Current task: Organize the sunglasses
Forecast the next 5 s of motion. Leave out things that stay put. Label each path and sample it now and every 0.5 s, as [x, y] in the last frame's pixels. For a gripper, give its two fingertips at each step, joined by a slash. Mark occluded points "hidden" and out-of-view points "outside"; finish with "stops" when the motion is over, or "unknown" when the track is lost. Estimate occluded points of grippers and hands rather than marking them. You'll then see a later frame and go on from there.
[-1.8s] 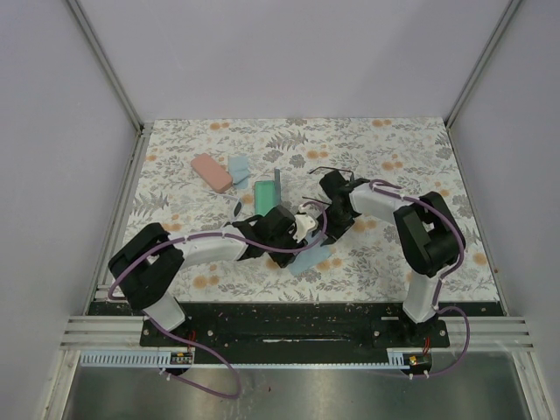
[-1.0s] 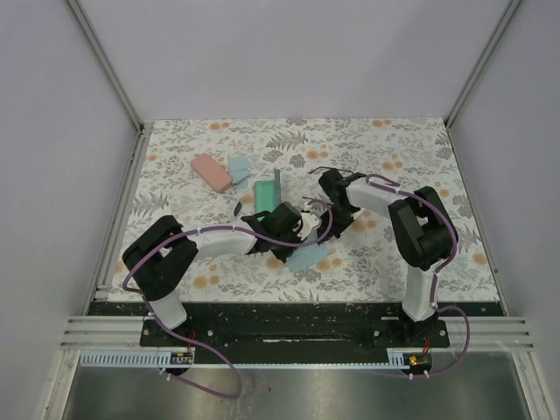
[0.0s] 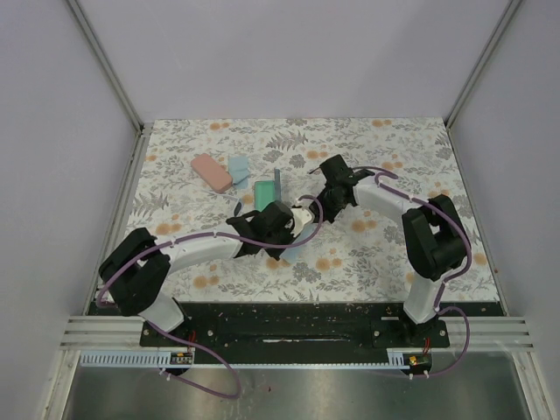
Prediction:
light blue cleaning cloth: [297, 241] [299, 235] [304, 242] [308, 249] [307, 249] hidden hidden hidden hidden hidden hidden
robot's left gripper: [284, 248]/[284, 248] [288, 250]/[288, 250] [292, 257]/[292, 257] [295, 266]/[295, 266] [295, 266]/[295, 266] [294, 265]/[294, 265] [285, 238]/[285, 238] [266, 224]/[266, 224] [260, 212]/[260, 212] stops
robot's right gripper: [307, 221]/[307, 221] [308, 228]/[318, 238] [306, 231]/[316, 241] [314, 243]/[322, 251] [315, 246]/[317, 248] [311, 232]/[311, 232] [292, 199]/[292, 199] [271, 185]/[271, 185] [261, 177]/[261, 177] [261, 180]/[261, 180] [256, 183]/[256, 183]

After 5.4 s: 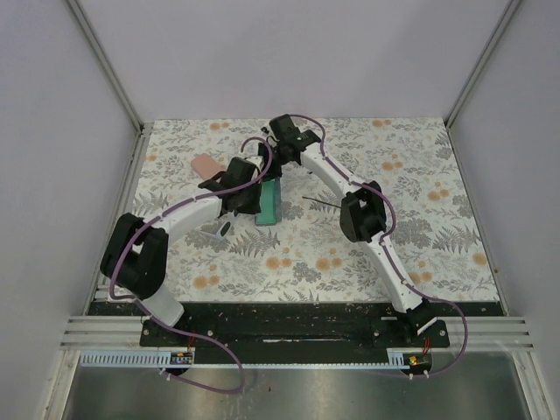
light blue cleaning cloth: hidden [261, 204] [265, 204] [270, 203] [274, 202] [274, 201] [281, 200] [280, 200] [279, 202] [279, 207] [277, 216]
green-lined glasses case: [268, 199] [268, 199] [273, 200] [280, 199] [279, 199] [280, 199] [285, 197] [283, 197] [282, 199] [280, 204] [276, 213]
robot's left gripper: [259, 209]/[259, 209] [265, 211]/[265, 211] [271, 213]/[273, 213] [271, 207]/[277, 208] [269, 202]/[275, 203] [262, 199]/[262, 199] [262, 204]/[263, 204] [260, 203]/[262, 203] [260, 195]/[269, 194] [267, 202]/[267, 202] [264, 215]/[265, 215]
robot's right gripper: [250, 184]/[250, 184] [255, 183]/[255, 183] [262, 186]/[266, 187] [259, 183]/[271, 185] [269, 174]/[284, 176] [288, 185]/[302, 186] [296, 187]/[311, 189] [295, 184]/[309, 186] [293, 188]/[306, 189] [290, 191]/[304, 193] [301, 187]/[318, 191]

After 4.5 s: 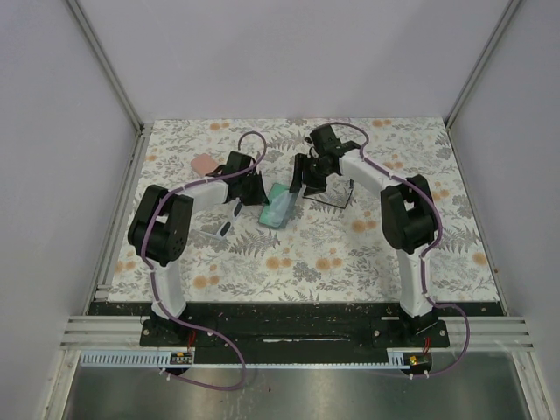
light blue cleaning cloth: [279, 207] [277, 216] [283, 221] [288, 224] stops
green-lined glasses case: [280, 205] [275, 214] [281, 218] [290, 221] [296, 224] stops
black wire-frame sunglasses: [335, 186] [335, 186] [335, 186] [335, 186] [335, 186] [336, 180] [340, 167] [337, 169] [330, 177] [321, 184] [315, 190]
robot's left gripper: [267, 202]/[267, 202] [263, 216]/[264, 216] [270, 218]/[271, 217] [273, 219]/[280, 218] [266, 210]/[276, 209] [266, 184]/[277, 184] [278, 175]/[288, 175] [303, 187]/[313, 188] [293, 196]/[307, 188] [302, 180]/[311, 174] [295, 185]/[307, 177]
robot's right gripper: [291, 192]/[304, 194] [304, 185]/[321, 190] [332, 184]/[350, 191] [342, 182]/[359, 189] [347, 189]/[351, 191] [352, 183]/[352, 183] [360, 170]/[360, 170] [356, 177]/[356, 177] [351, 181]/[351, 181] [343, 190]/[343, 190] [336, 193]/[336, 193]

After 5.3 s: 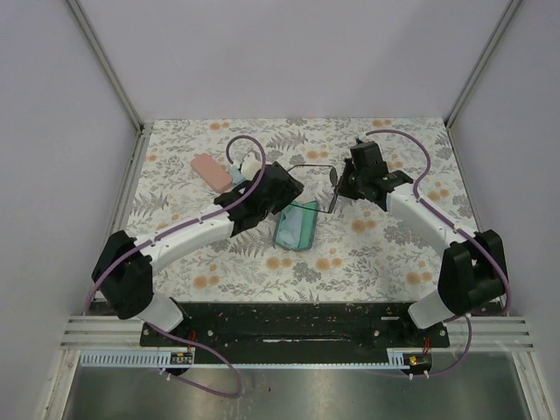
black wire-frame sunglasses: [317, 187] [315, 186] [311, 197] [312, 200] [319, 201] [319, 201] [318, 203] [318, 203] [320, 202] [324, 203] [327, 202]
robot's left gripper: [288, 197]/[301, 185] [293, 204]/[306, 193] [299, 195]/[314, 185] [299, 195]/[316, 188] [303, 198]/[321, 193] [304, 184]/[320, 182] [295, 170]/[300, 171] [290, 179]/[296, 180] [294, 190]/[296, 191] [310, 208]/[311, 208] [322, 207]/[323, 207]
robot's right gripper: [337, 190]/[337, 190] [335, 189]/[335, 189] [321, 200]/[321, 200] [322, 204]/[322, 204] [334, 204]/[334, 204] stops

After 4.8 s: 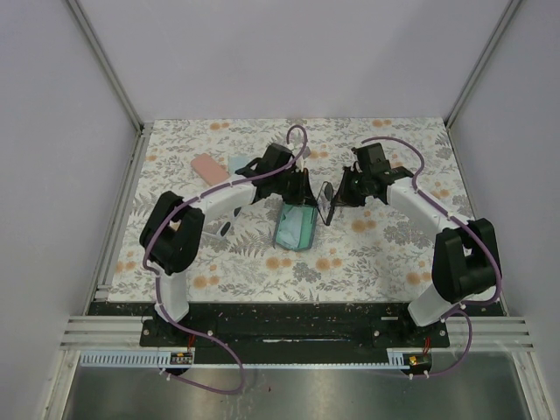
black wire-frame sunglasses: [326, 203] [328, 201] [326, 200] [317, 199] [302, 208] [298, 211] [292, 208] [291, 207] [291, 212] [293, 221] [289, 223]
robot's left gripper: [317, 206]/[318, 206] [325, 206]/[326, 206] [317, 201]/[327, 200] [285, 193]/[296, 191] [274, 206]/[285, 205] [271, 208]/[284, 203] [284, 207]/[290, 203] [291, 208]/[293, 207] [293, 207]/[293, 207] [298, 221]/[299, 221] [293, 225]/[294, 225]
robot's right gripper: [332, 204]/[332, 204] [331, 202]/[331, 202] [329, 201]/[329, 201] [322, 199]/[322, 199] [308, 210]/[308, 210] [304, 212]/[304, 212] [298, 211]/[298, 211] [297, 210]/[297, 210] [302, 208]/[309, 213] [322, 220]/[332, 226] [322, 228]/[332, 235]

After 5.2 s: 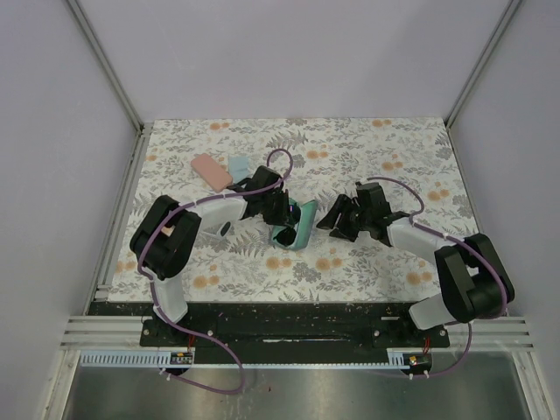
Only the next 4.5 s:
green-lined glasses case: [294, 224] [291, 222] [286, 221] stops
robot's left gripper: [291, 224]/[292, 224] [288, 222]/[289, 222] [283, 222]/[283, 222] [282, 221]/[283, 221] [283, 221]/[283, 221] [282, 221]/[283, 221] [279, 221]/[280, 221] [279, 222]/[281, 222] [273, 216]/[284, 216] [269, 217]/[273, 216]
robot's right gripper: [318, 225]/[330, 233] [310, 219]/[322, 227] [305, 215]/[316, 224] [290, 211]/[305, 224] [290, 215]/[296, 228] stops

